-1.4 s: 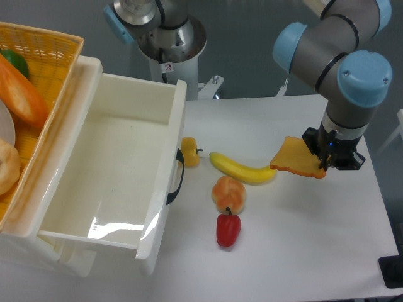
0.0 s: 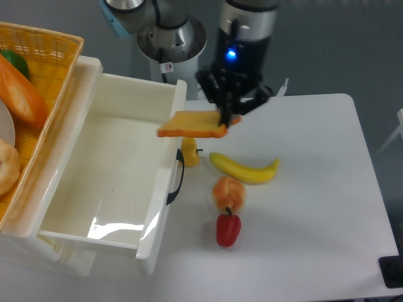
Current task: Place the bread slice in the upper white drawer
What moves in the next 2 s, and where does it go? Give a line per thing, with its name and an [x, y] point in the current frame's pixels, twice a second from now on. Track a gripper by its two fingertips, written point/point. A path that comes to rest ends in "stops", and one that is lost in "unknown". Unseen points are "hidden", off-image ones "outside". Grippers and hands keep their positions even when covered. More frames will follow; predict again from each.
bread slice: [198, 124] [142, 156] [98, 181] stops
robot gripper: [223, 124]/[227, 126] [173, 129]/[193, 139] [147, 132]/[182, 149] [205, 130]/[250, 147] [275, 145]/[314, 167]

